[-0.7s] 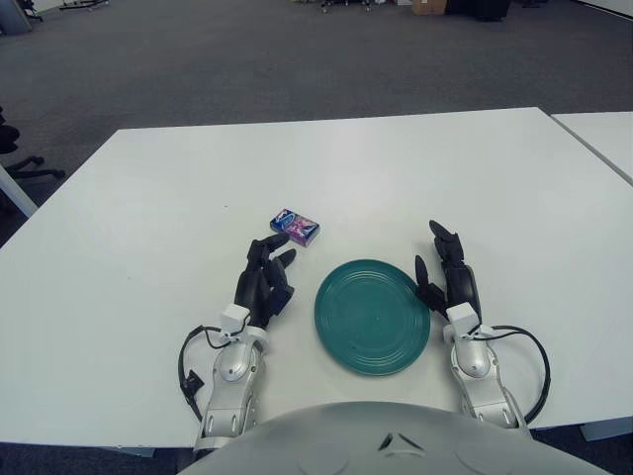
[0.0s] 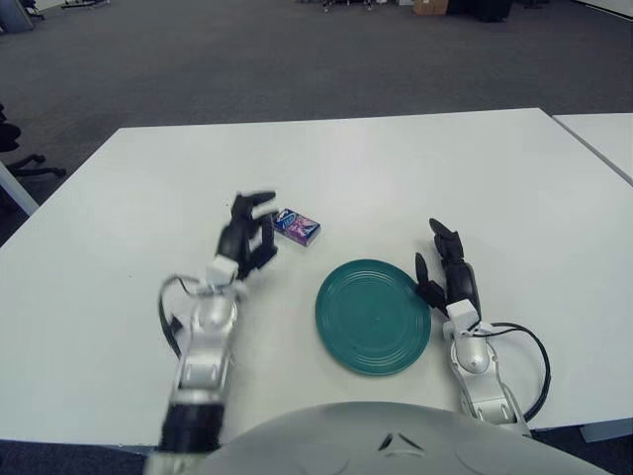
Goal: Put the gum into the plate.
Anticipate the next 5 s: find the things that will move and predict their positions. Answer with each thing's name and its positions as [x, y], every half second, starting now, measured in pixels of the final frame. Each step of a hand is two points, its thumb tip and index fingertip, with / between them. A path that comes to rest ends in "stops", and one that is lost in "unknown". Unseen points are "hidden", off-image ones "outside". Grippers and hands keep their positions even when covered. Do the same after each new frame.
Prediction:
blue and pink gum pack: [295, 228] [295, 228] [295, 228] [295, 228] [295, 228] [297, 229] [297, 229] [297, 228] [297, 227] [290, 214] [308, 173]
left robot hand: [267, 218]/[275, 194] [283, 218]/[293, 187] [300, 219]/[312, 180] [298, 236]/[312, 201] [297, 247]/[312, 215] [297, 248]/[312, 219] [296, 247]/[311, 220] [294, 243]/[309, 218] [292, 240]/[308, 217] [285, 229]/[302, 205] [305, 192]/[325, 164]

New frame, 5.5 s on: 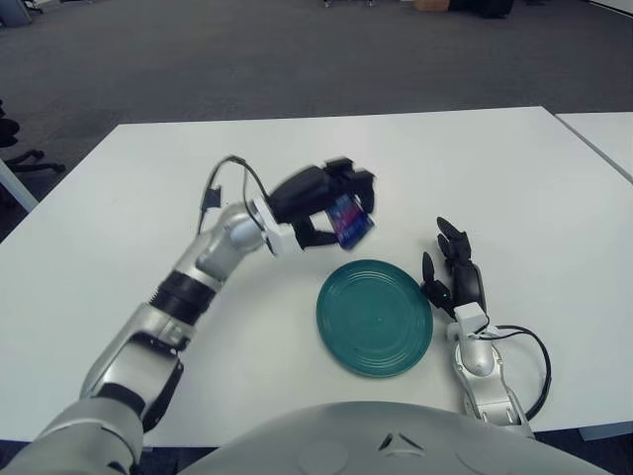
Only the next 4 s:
blue and pink gum pack: [347, 219] [358, 262] [369, 306] [375, 316] [381, 318] stops
left robot hand: [338, 238]/[369, 211] [345, 277]/[381, 258] [351, 315]/[393, 306] [358, 321]/[404, 291] [365, 320]/[415, 259] [345, 292]/[383, 229] [284, 227]/[287, 200] [262, 242]/[269, 224] [266, 253]/[281, 235]
right robot hand: [425, 252]/[438, 218] [426, 252]/[439, 218] [427, 252]/[439, 218] [429, 252]/[440, 219] [431, 252]/[441, 220] [433, 254]/[443, 223] [437, 258]/[445, 228] stops

